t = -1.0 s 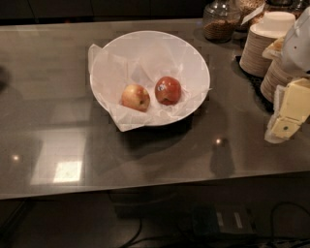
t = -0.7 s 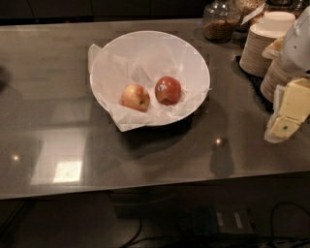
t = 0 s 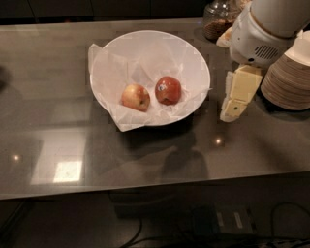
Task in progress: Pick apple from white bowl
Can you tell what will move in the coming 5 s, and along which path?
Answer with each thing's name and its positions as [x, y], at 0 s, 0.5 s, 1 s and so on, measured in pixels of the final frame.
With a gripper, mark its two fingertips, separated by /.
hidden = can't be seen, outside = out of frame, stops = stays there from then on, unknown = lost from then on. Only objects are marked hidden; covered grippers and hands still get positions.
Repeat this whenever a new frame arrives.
robot gripper: [227, 119]/[219, 43] [220, 115]/[211, 39] [213, 113]/[206, 39] [197, 104]/[198, 38] [185, 98]/[192, 38] [176, 92]/[182, 46] [170, 93]/[175, 53] [170, 103]/[171, 60] [171, 109]/[168, 65] [169, 110]/[166, 66] [167, 110]/[163, 68]

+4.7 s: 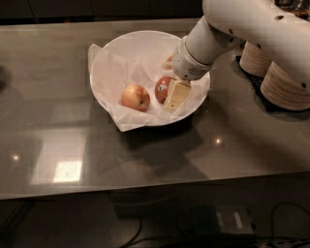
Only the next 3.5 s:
red apple with sticker: [168, 91] [168, 91] [168, 90] [168, 90] [168, 90] [165, 79] [162, 67] [160, 60]
robot gripper: [168, 109]/[165, 66] [167, 110]/[163, 68] [165, 108]/[161, 74] [164, 105]/[160, 79] [164, 105]/[160, 79] [160, 93]/[157, 67] [155, 81]/[153, 55] [153, 74]/[151, 47]

